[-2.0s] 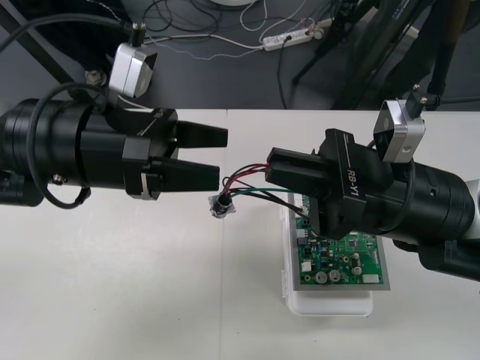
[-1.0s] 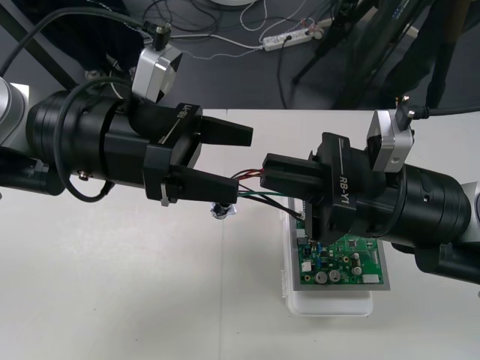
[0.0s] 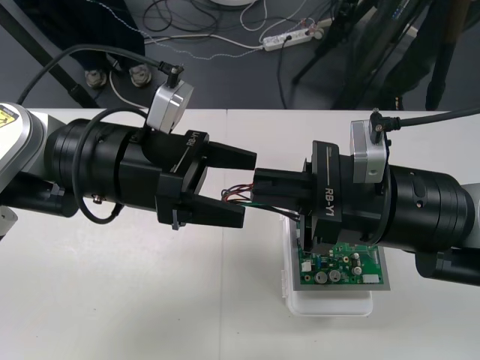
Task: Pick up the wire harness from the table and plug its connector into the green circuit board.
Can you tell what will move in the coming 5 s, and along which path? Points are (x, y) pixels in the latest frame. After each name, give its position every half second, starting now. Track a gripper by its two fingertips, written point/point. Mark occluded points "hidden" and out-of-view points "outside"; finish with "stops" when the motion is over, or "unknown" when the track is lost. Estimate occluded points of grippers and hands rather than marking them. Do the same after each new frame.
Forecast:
robot's left gripper: (239, 220)/(252, 171) (236, 226)/(250, 174) (240, 225)/(252, 181) (244, 213)/(250, 188) (244, 212)/(250, 188) (243, 213)/(250, 186) (238, 217)/(245, 190) (236, 215)/(244, 187) (238, 213)/(246, 184) (240, 209)/(246, 187) (241, 204)/(244, 192)

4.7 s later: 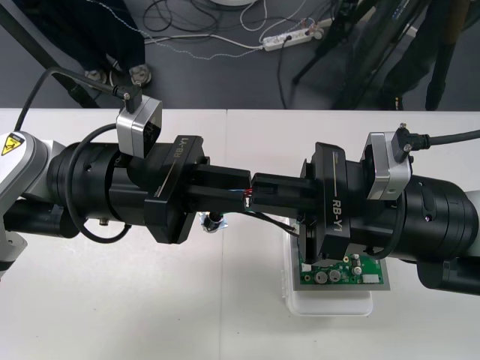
wire harness: (245, 206) (245, 208) (245, 210) (245, 211) (236, 210) (226, 208) (208, 220) (197, 234) (201, 242) (208, 247) (217, 246)
robot's left gripper: (241, 206)/(245, 190) (242, 200)/(244, 195) (244, 200)/(245, 196) (246, 198)/(247, 196) (246, 198)/(247, 196) (226, 196)/(226, 194) (203, 211)/(203, 209) (190, 229)/(190, 227) (190, 244)/(190, 243) (201, 248)/(202, 246) (211, 246)/(211, 245)
robot's right gripper: (251, 193)/(251, 183) (251, 193)/(251, 183) (251, 195)/(252, 181) (248, 232)/(254, 150) (251, 242)/(256, 163) (304, 285)/(291, 218) (337, 247)/(332, 187) (359, 236)/(358, 181) (403, 233)/(399, 180) (408, 250)/(398, 200) (406, 261)/(398, 213)

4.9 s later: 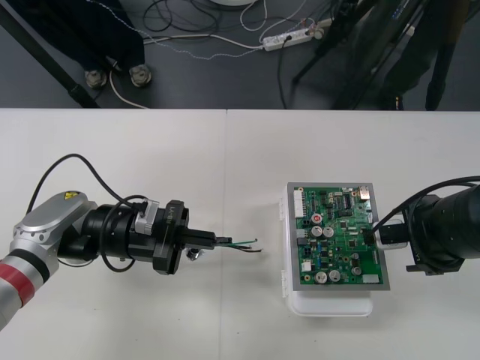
wire harness: (215, 246) (226, 246) (237, 246) (249, 245) (261, 245) (266, 246) (266, 245) stops
robot's left gripper: (209, 246)/(209, 245) (219, 248)/(220, 246) (240, 247)/(240, 245) (255, 242)/(255, 241) (267, 244)/(267, 242) (271, 251)/(271, 249) (271, 249)/(271, 247) (274, 249)/(274, 247) stops
robot's right gripper: (408, 261)/(396, 212) (404, 262)/(399, 214) (393, 266)/(387, 218) (388, 263)/(383, 216) (386, 261)/(380, 213) (383, 259)/(377, 212) (383, 259)/(377, 212) (381, 260)/(376, 213) (381, 258)/(376, 211) stops

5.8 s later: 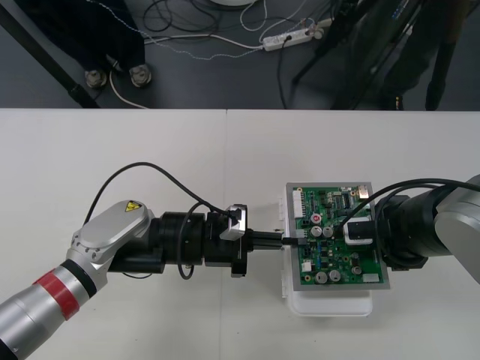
robot's left gripper: (276, 248)/(276, 246) (276, 247)/(276, 245) (276, 247)/(276, 246) (276, 248)/(276, 246) (276, 248)/(276, 246) (277, 248)/(276, 246) (279, 249)/(279, 247) (281, 249)/(281, 247) (282, 248)/(282, 247) (282, 248)/(282, 247) (290, 263)/(287, 230)

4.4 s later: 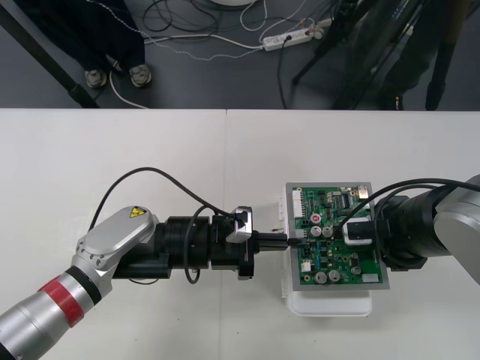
robot's left gripper: (282, 248)/(282, 247) (289, 259)/(287, 235) (291, 272)/(287, 220) (288, 270)/(284, 219) (255, 253)/(253, 200) (218, 234)/(219, 179) (177, 207)/(179, 155) (157, 190)/(159, 136) (147, 179)/(152, 127) (131, 197)/(144, 141) (123, 210)/(140, 153)
robot's right gripper: (380, 257)/(372, 211) (379, 257)/(372, 211) (379, 257)/(372, 211) (379, 257)/(372, 211) (380, 257)/(373, 211) (398, 252)/(391, 205) (414, 246)/(414, 195) (408, 248)/(402, 189) (399, 253)/(388, 186) (378, 255)/(369, 184) (378, 256)/(368, 184)

